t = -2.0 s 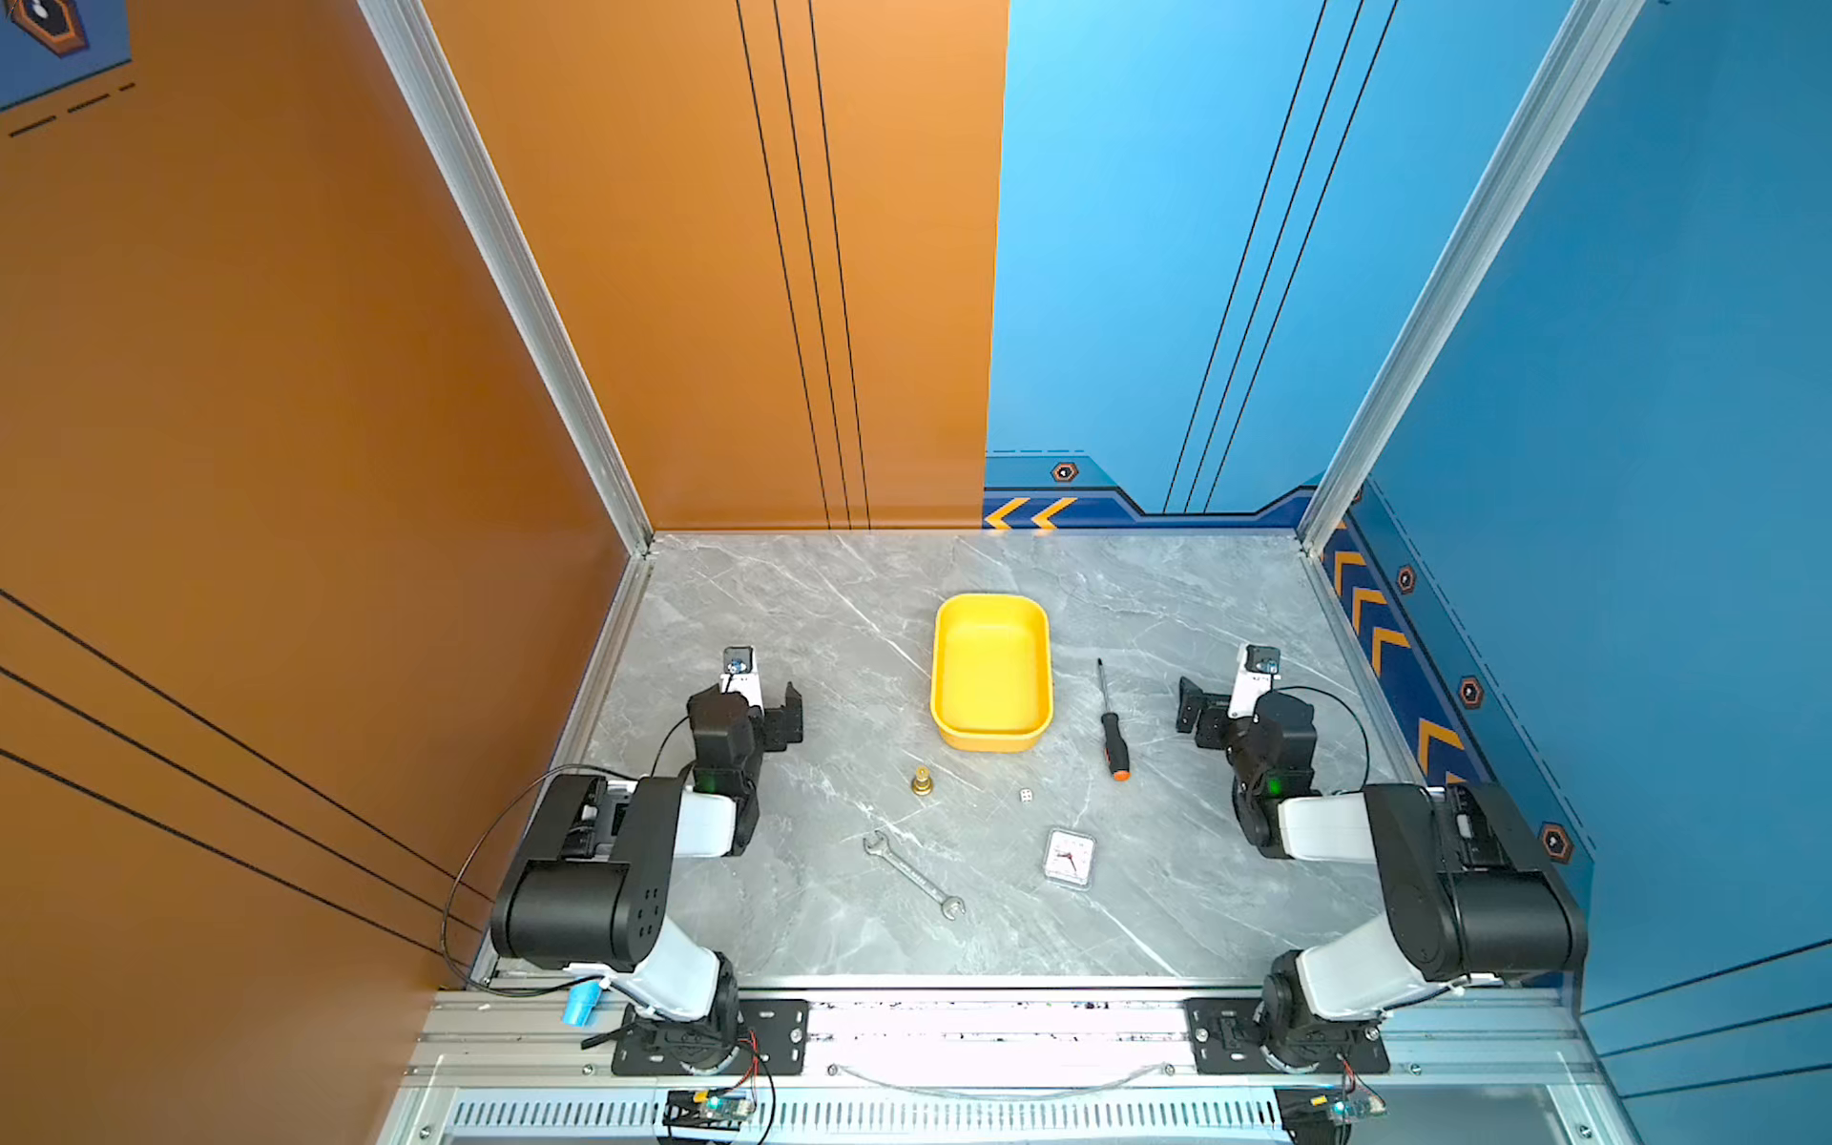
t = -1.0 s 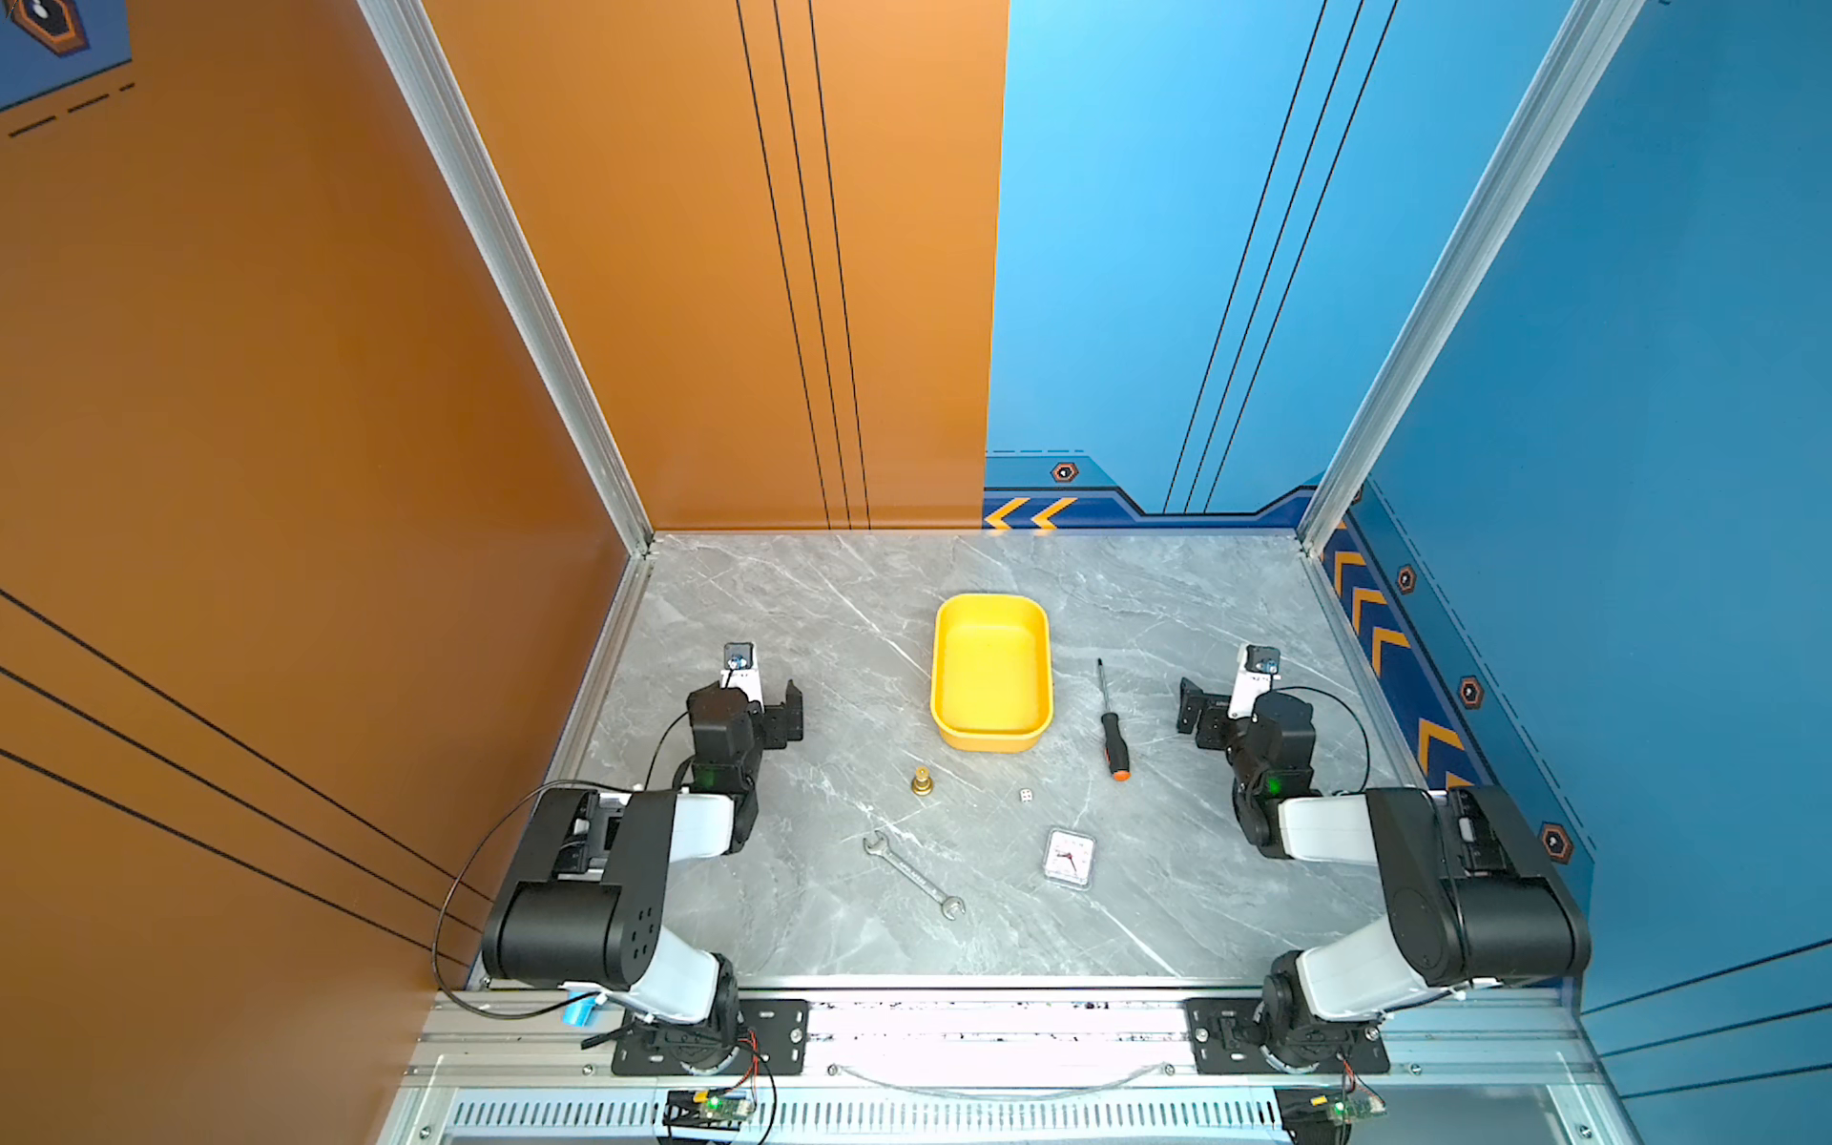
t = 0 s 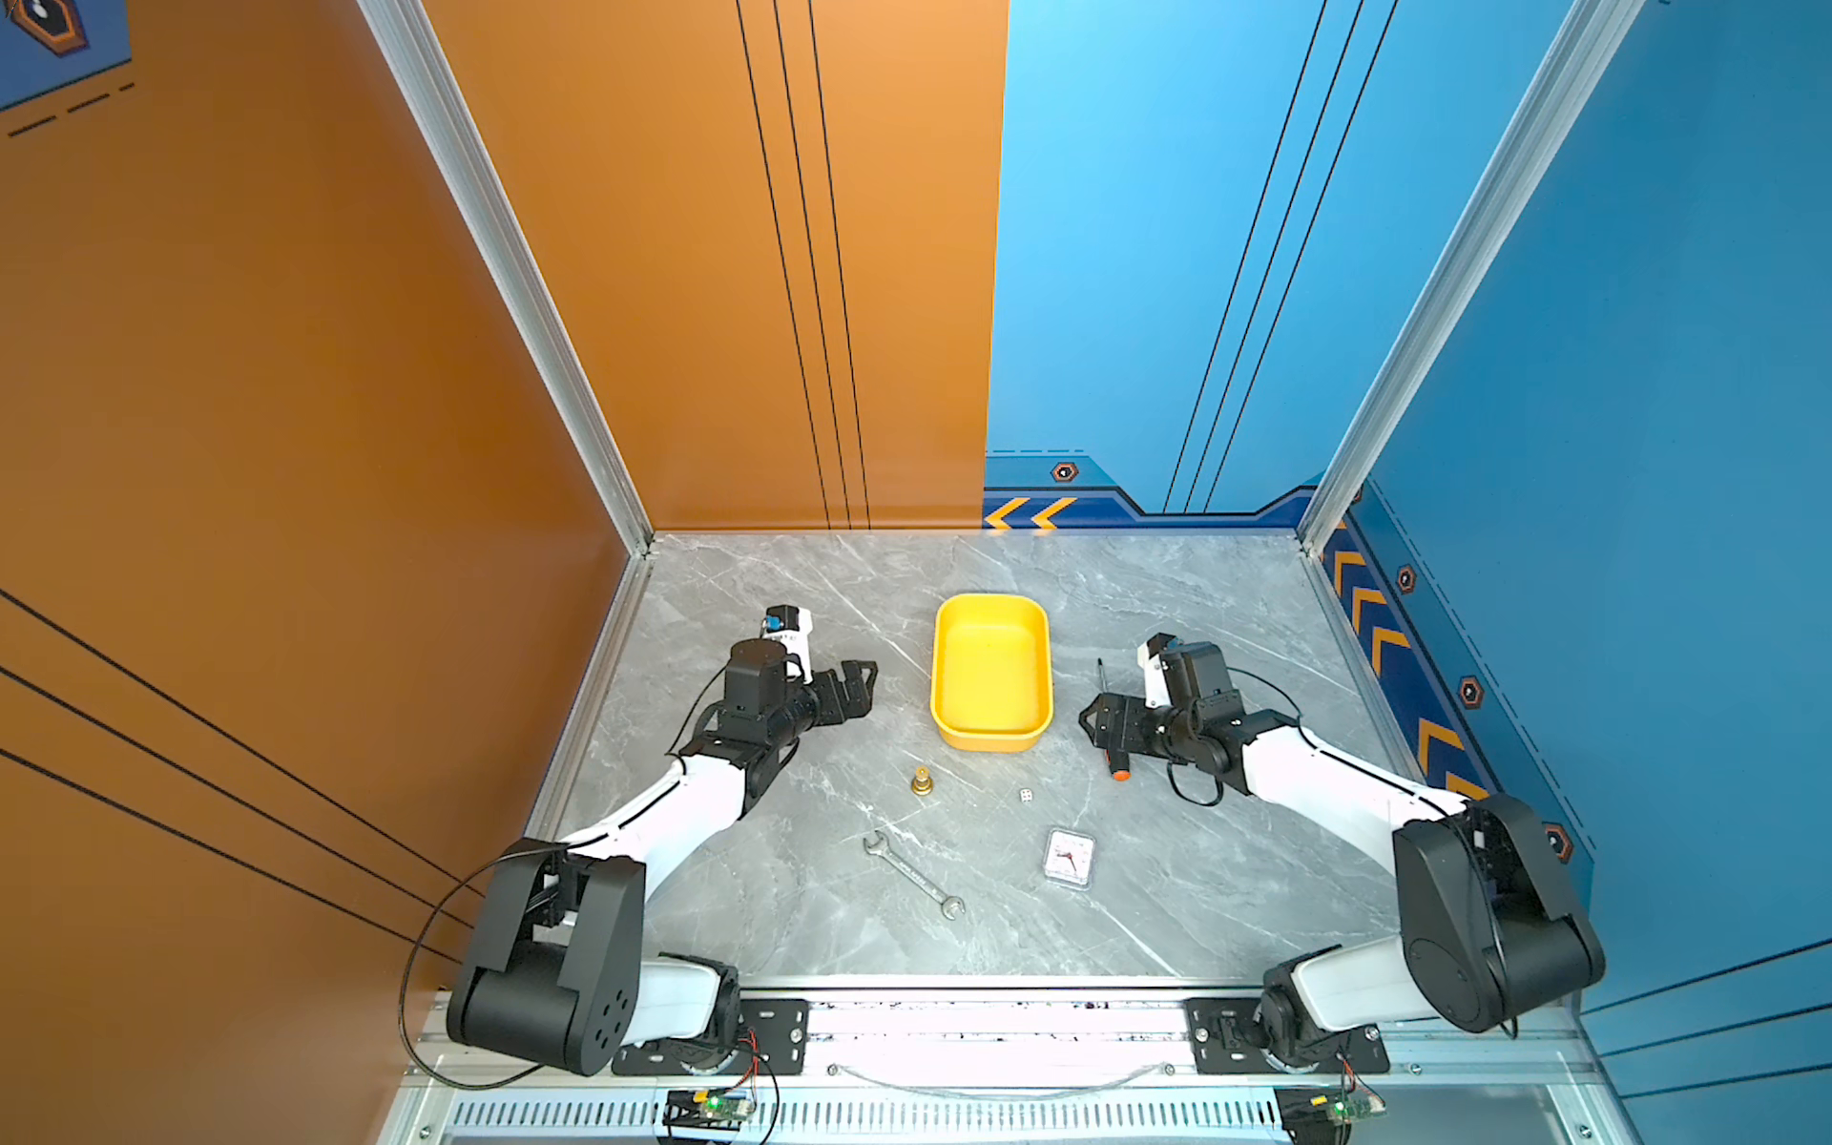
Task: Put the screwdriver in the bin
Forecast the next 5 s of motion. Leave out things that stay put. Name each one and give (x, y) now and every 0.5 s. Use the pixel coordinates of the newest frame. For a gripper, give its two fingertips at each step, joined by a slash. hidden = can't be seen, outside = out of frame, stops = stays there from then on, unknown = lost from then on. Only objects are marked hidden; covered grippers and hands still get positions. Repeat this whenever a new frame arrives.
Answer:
black and orange screwdriver: (1111, 727) (1111, 727) (1111, 727) (1110, 727) (1107, 725) (1105, 723) (1111, 698) (1109, 610) (1042, 591) (1002, 641) (996, 658)
right gripper: (1091, 704)/(1082, 727) (1088, 723)/(1077, 744) (1095, 728)/(1084, 750) (1100, 730)/(1091, 753) (1102, 733)/(1094, 753) (1105, 734)/(1096, 751) (1105, 710)/(1099, 727) (1100, 624)/(1094, 638) (1038, 603)/(1028, 616) (1002, 653)/(990, 664) (996, 680)/(981, 688)

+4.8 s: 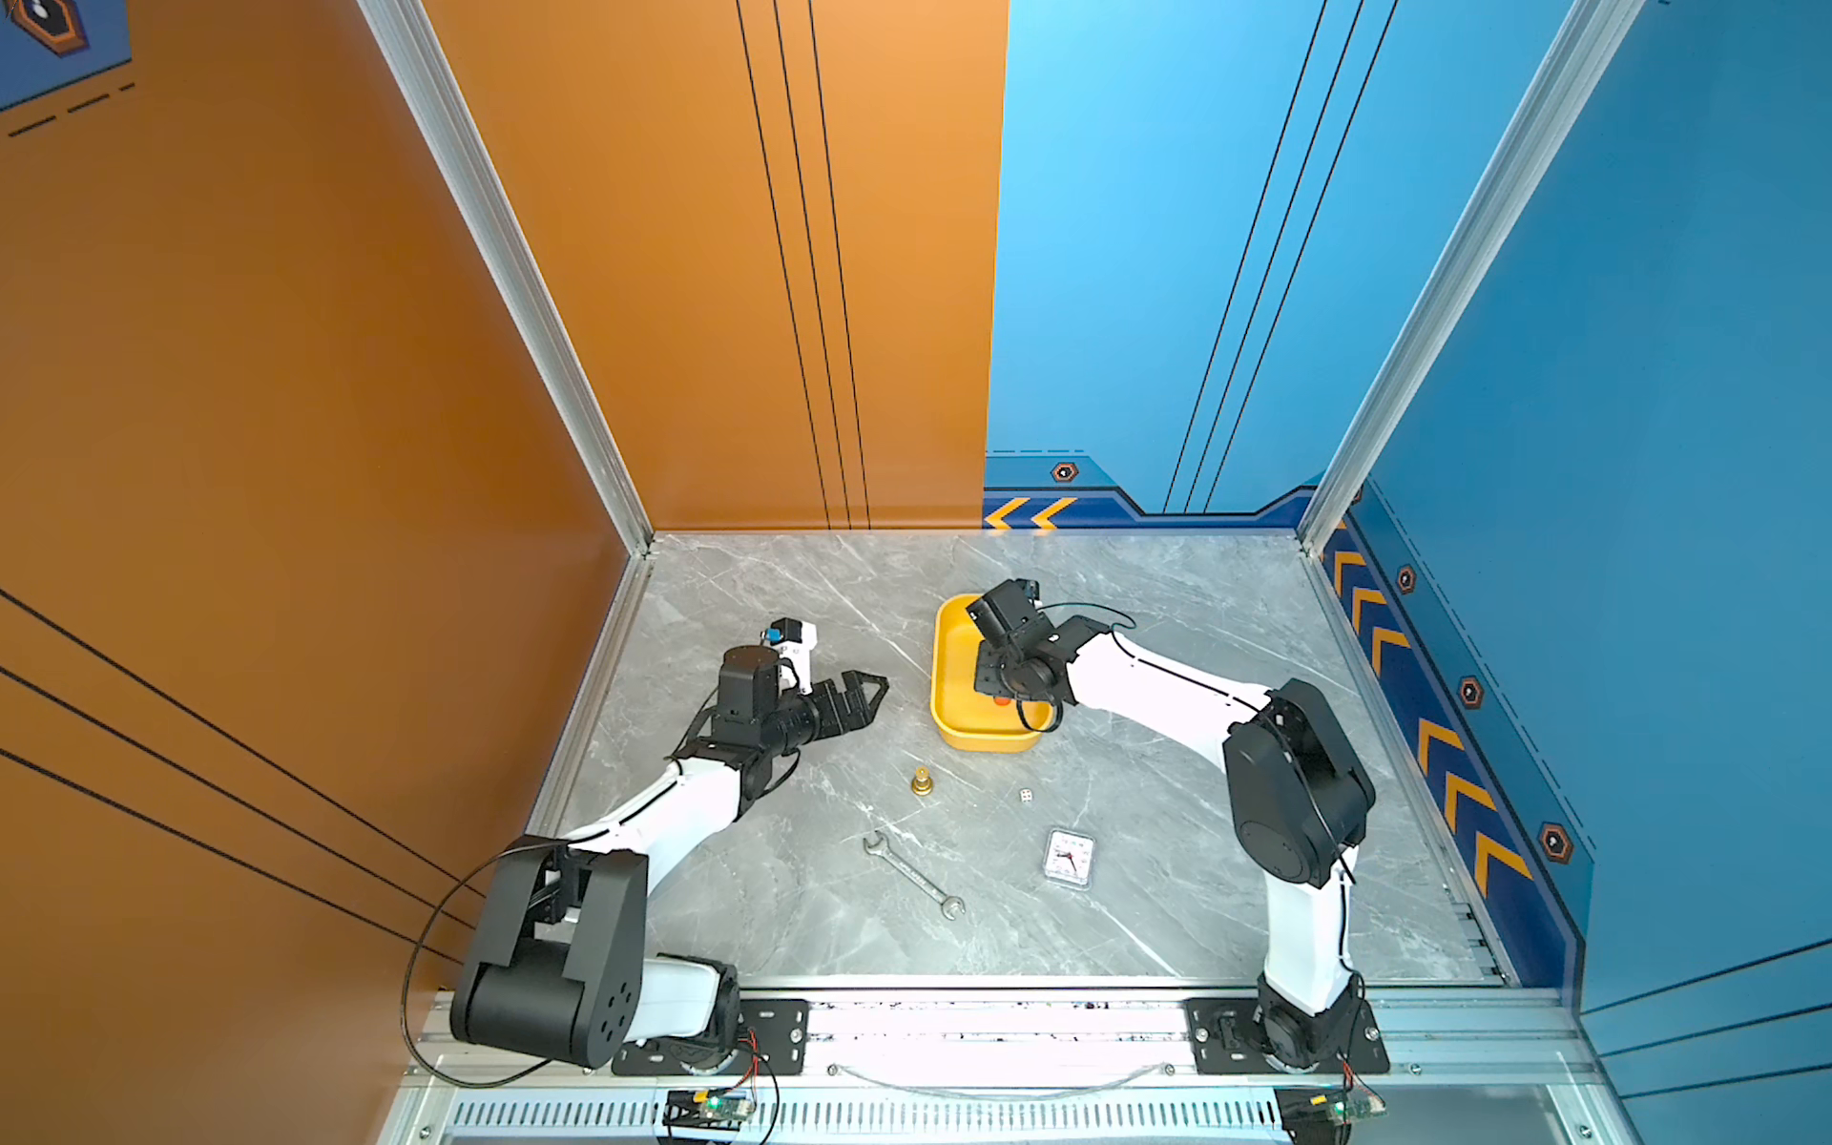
left gripper: (890, 681)/(873, 707) (890, 681)/(873, 707) (890, 681)/(873, 707) (890, 681)/(873, 707) (889, 681)/(873, 707) (887, 683)/(873, 709) (876, 673)/(866, 698) (836, 654)/(832, 682) (802, 644)/(802, 673) (793, 650)/(795, 678) (782, 663)/(784, 690)
right gripper: (996, 673)/(982, 681) (996, 690)/(979, 698) (996, 697)/(979, 706) (998, 698)/(977, 707) (997, 688)/(973, 702) (994, 647)/(981, 678) (1101, 645)/(1099, 679) (1151, 669)/(1153, 708) (1176, 689)/(1176, 733) stops

